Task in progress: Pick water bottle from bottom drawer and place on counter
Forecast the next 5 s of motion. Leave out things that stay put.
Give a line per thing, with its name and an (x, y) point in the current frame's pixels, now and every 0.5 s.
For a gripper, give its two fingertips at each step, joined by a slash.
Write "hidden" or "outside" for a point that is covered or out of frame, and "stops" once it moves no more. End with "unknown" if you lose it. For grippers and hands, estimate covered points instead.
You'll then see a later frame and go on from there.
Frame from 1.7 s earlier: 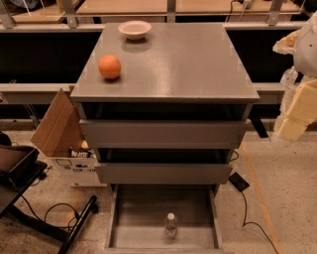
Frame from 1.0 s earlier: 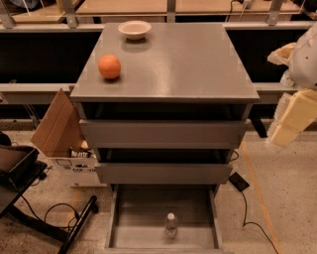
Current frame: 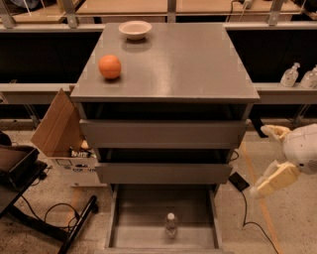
robot gripper with tan fingers: (262, 129)/(252, 193) (259, 141)/(249, 204) (250, 152)/(239, 213) (236, 165)/(226, 222) (216, 183)/(209, 236) (209, 190)/(204, 240) (207, 192)/(201, 242) (193, 194)/(191, 241) (182, 198)/(184, 243) (176, 199)/(179, 241) (170, 198)/(173, 238)

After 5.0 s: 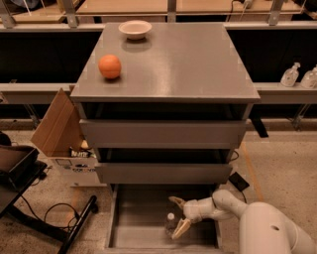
clear plastic water bottle: (171, 226) (170, 225) (170, 225) (168, 224) (162, 216) (157, 206) (152, 201) (150, 189) (150, 172) (151, 156) (163, 126)
robot gripper with tan fingers: (170, 198)/(173, 238) (167, 204)/(169, 234) (164, 211)/(165, 231) (160, 215)/(161, 228) (154, 206)/(154, 219) (148, 195)/(147, 208) (143, 187)/(141, 202) (139, 173)/(136, 189) (139, 154)/(135, 171) (140, 138)/(135, 154) (154, 106)/(147, 118)

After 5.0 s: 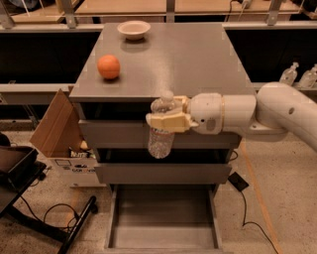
clear plastic water bottle: (163, 126) (184, 71) (198, 33) (204, 33) (207, 40) (204, 47) (203, 49) (202, 49) (201, 49) stops
robot gripper with tan fingers: (154, 106)/(147, 118) (174, 51)/(169, 58) (187, 15)/(182, 19) (192, 17)/(188, 21) (195, 25)/(192, 29) (194, 32)/(191, 36) (194, 34)/(190, 39) (193, 34)/(190, 38) (194, 31)/(187, 41) (196, 28)/(183, 44) (228, 18)/(213, 38)

